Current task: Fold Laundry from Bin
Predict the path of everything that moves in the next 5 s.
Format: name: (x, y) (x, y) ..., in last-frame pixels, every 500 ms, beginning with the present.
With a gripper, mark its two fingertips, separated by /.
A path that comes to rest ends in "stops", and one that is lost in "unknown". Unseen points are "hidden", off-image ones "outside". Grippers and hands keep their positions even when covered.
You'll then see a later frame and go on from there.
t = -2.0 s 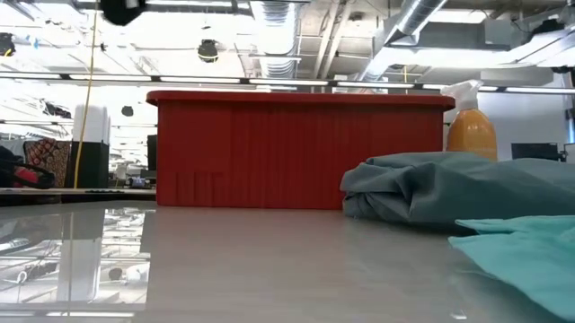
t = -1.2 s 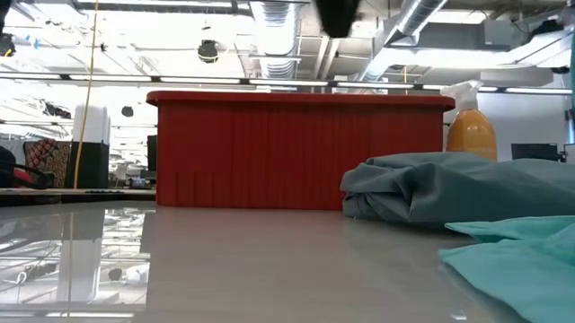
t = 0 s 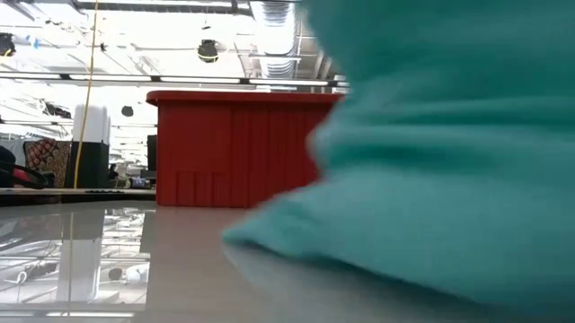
teal shorts: (446, 161) (410, 151) (404, 161) (408, 159) (411, 156) (413, 162) (413, 163) (410, 163) (377, 154) (293, 127) (288, 129)
robot's left gripper: outside outside outside (344, 47)/(329, 55) (294, 98)/(261, 99) (283, 131)/(247, 140) (311, 125)/(283, 143) (260, 163)/(234, 173) (181, 112)/(181, 112) outside (69, 2)/(69, 2)
robot's right gripper: outside outside outside outside outside outside outside outside/(572, 27) outside outside outside

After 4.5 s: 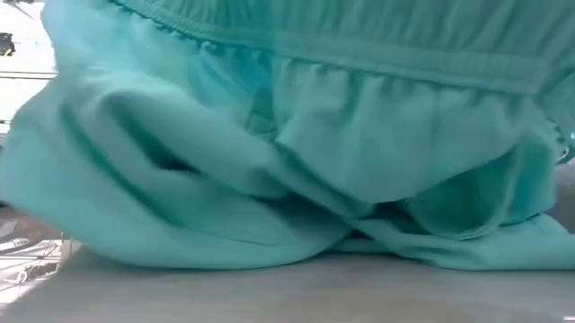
teal shorts: (293, 127) (288, 129) (281, 131) (266, 132) (247, 109) (240, 100) (266, 142) (284, 171) (284, 172) (297, 163) (297, 127)
robot's left gripper: outside (69, 2)/(69, 2) outside outside outside outside outside (184, 34)/outside (194, 161)/(202, 155) (177, 169)/(177, 169) outside
robot's right gripper: outside outside outside outside/(490, 5) outside outside (511, 32)/(510, 35) outside outside outside (419, 82)/(419, 82)

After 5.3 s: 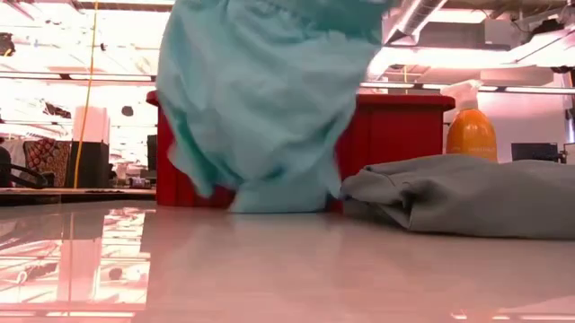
teal shorts: (268, 95) (279, 133) (291, 170) (297, 183) (300, 183) (298, 184) (295, 191) (293, 195) (293, 193) (293, 191) (281, 170)
robot's right gripper: (373, 6)/(374, 6) (393, 17)/(393, 18) (502, 241)/(499, 239) outside outside/(569, 105) outside/(454, 210) outside outside outside outside outside

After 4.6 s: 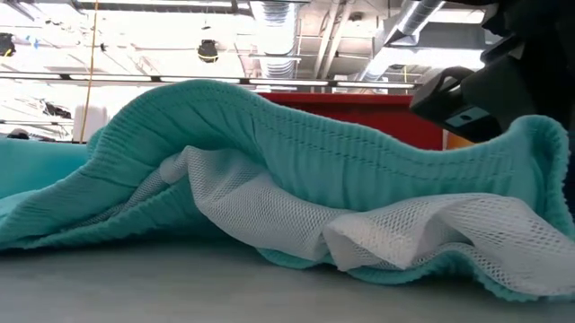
teal shorts: (293, 190) (278, 165) (263, 140) (248, 115) (279, 161) (289, 167) (304, 155) (289, 150) (248, 145) (206, 141) (213, 144)
robot's left gripper: outside outside outside outside outside (136, 20)/(136, 19) outside outside outside outside outside
robot's right gripper: outside outside outside outside (359, 49)/(361, 52) (375, 6)/(375, 14) outside outside outside outside outside

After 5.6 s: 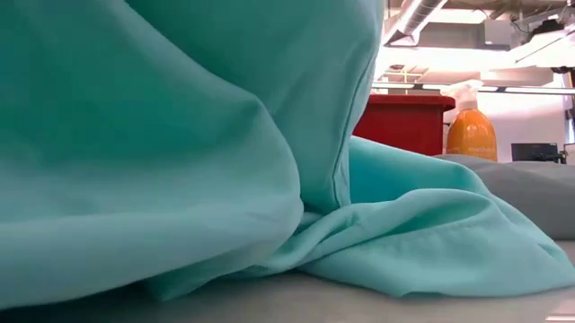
teal shorts: (226, 153) (226, 154) (247, 162) (266, 167) (268, 167) (264, 167) (255, 165) (251, 165) (251, 165) (256, 165) (257, 165)

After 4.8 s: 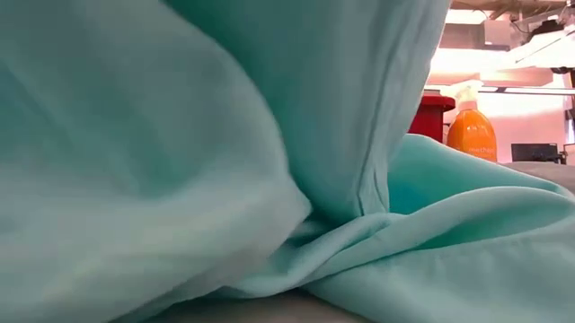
teal shorts: (257, 165) (258, 165) (271, 164) (287, 161) (286, 161) (286, 161) (287, 161) (287, 161) (277, 164) (267, 167) (277, 165)
robot's left gripper: outside outside outside (261, 20)/(261, 19) outside (186, 128)/(187, 125) (274, 146)/(274, 146) (288, 140)/(288, 140) (284, 144)/(284, 144) (310, 104)/(310, 104) outside
robot's right gripper: outside outside outside outside outside (395, 30)/(394, 32) (327, 104)/(327, 104) (314, 51)/(314, 52) (369, 191)/(370, 192) (251, 83)/(251, 83) outside

